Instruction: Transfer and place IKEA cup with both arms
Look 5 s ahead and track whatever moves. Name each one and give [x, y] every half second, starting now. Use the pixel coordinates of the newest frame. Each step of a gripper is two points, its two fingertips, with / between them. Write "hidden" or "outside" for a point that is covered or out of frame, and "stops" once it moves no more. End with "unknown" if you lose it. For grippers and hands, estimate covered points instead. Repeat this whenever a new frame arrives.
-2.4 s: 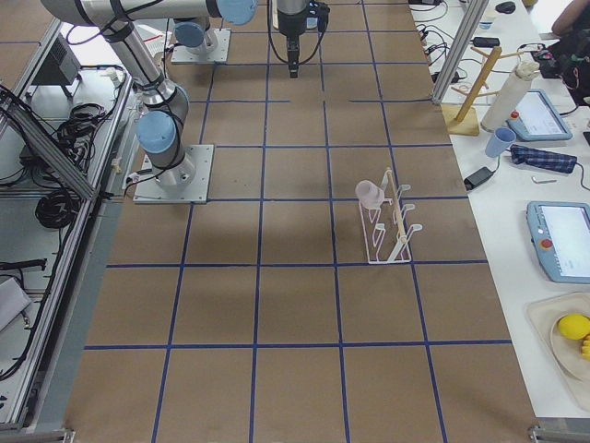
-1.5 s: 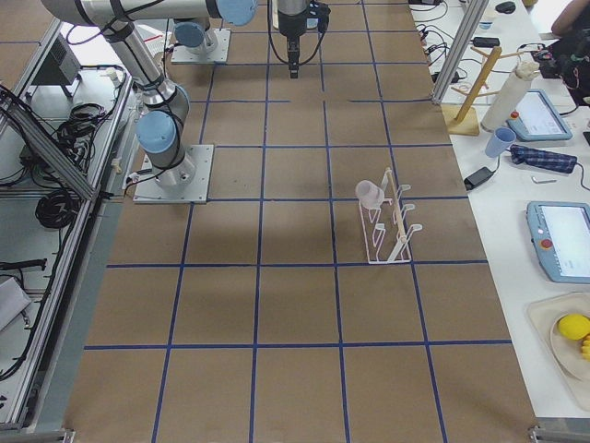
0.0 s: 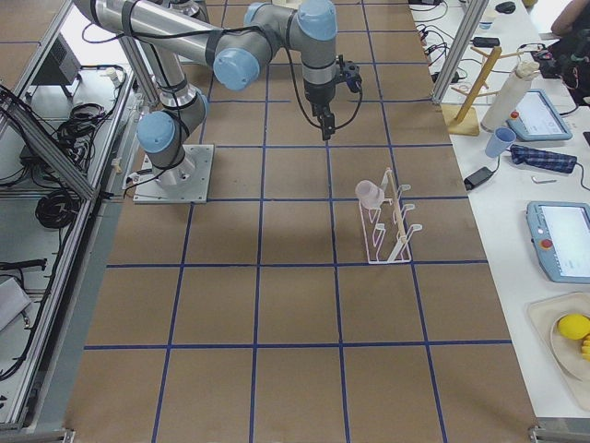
robot's right gripper: [318, 118]/[327, 140] [336, 150]/[349, 172] [344, 167]/[359, 188] [351, 177]/[367, 197] [353, 180]/[370, 199] [355, 183]/[372, 202] [357, 180]/[373, 199] [357, 180]/[373, 199] [357, 181]/[373, 200] [359, 184]/[371, 198] [360, 186]/[371, 198]

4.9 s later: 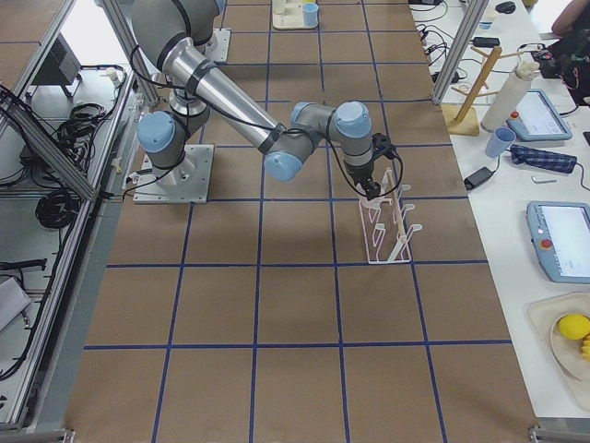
pale pink cup: [370, 193] [363, 172] [356, 152] [353, 141] hidden hidden hidden hidden hidden hidden hidden
robot's left gripper: outside outside outside outside outside outside outside [311, 0]/outside [313, 12]/outside [308, 16]/outside [306, 13]/outside
robot's right gripper: [359, 186]/[371, 199] [356, 177]/[368, 190] [348, 156]/[360, 168] [337, 104]/[349, 116] [329, 47]/[337, 65] outside/[328, 20] outside/[318, 10] outside/[308, 10] outside/[303, 5] outside/[305, 2] outside/[307, 1]

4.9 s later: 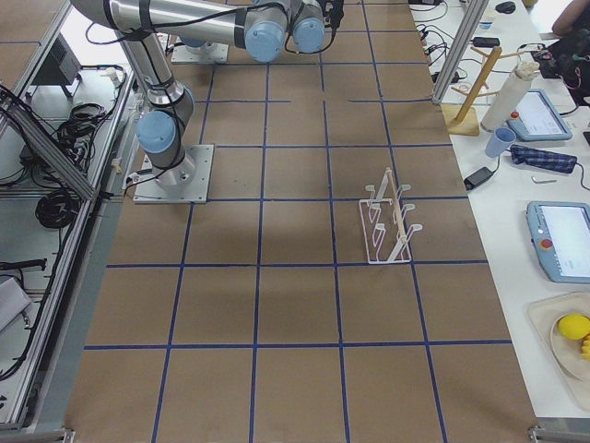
robot's left gripper: [306, 14]/outside [306, 10]/outside [307, 8]/outside [308, 5]/outside [308, 0]/outside outside outside outside outside [297, 4]/[298, 4] [292, 1]/[292, 1]
robot's right gripper: outside/[307, 1] outside/[307, 1] outside outside outside outside outside outside/[304, 3] outside/[311, 8] outside/[315, 29] [315, 30]/[304, 59]

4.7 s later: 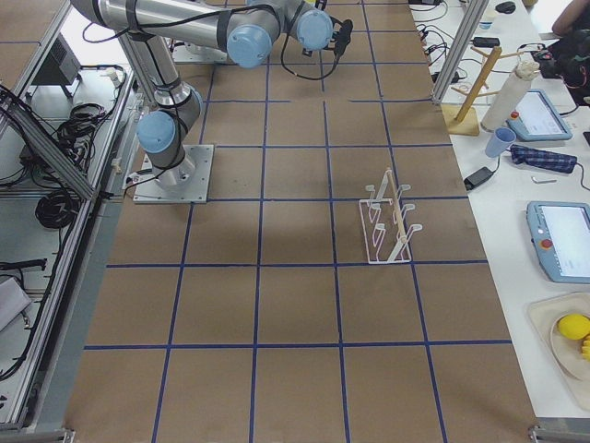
robot's right gripper: [319, 10]/[310, 41] [309, 49]/[298, 76] [297, 67]/[288, 90] [300, 75]/[293, 93] [301, 74]/[295, 92] [295, 68]/[290, 86] [293, 65]/[288, 83] stops

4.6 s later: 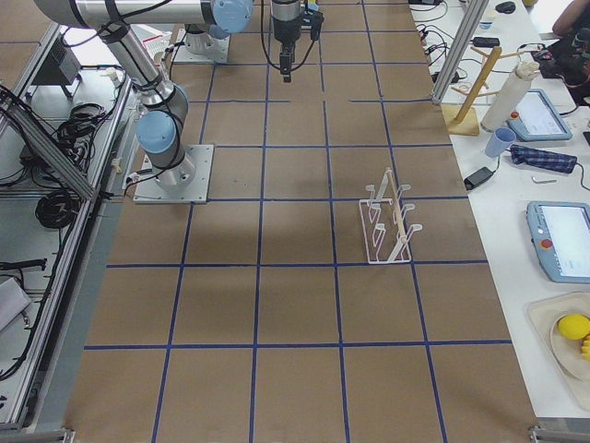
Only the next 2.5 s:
robot's left gripper: [286, 9]/[286, 11] [287, 5]/[287, 9] outside outside outside outside

